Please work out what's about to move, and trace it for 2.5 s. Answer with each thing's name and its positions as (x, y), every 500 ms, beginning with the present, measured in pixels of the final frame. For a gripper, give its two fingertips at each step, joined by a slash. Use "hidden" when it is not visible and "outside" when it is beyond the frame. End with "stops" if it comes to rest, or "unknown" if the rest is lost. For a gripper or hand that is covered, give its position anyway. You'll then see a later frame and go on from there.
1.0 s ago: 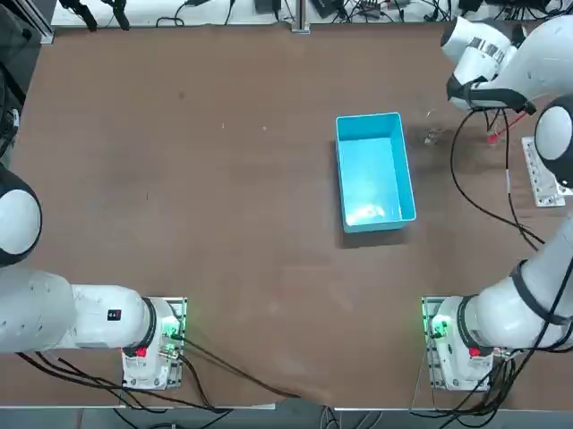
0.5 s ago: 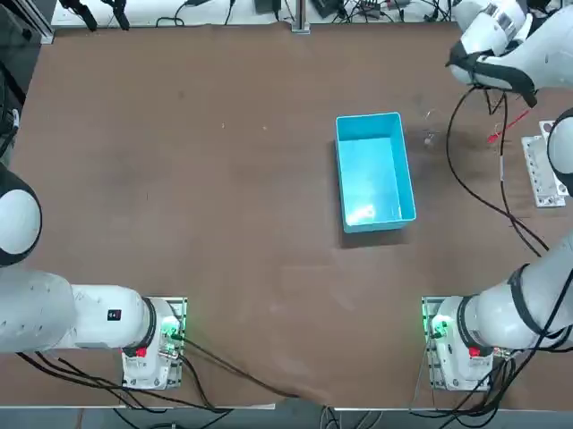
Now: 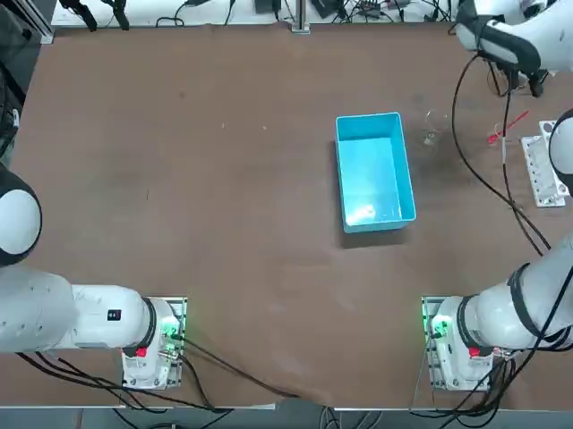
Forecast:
right gripper: (511, 88)/(537, 97) (506, 84)/(537, 89) (501, 79)/(537, 81) (494, 70)/(530, 71) (486, 61)/(520, 59) (478, 51)/(511, 47)

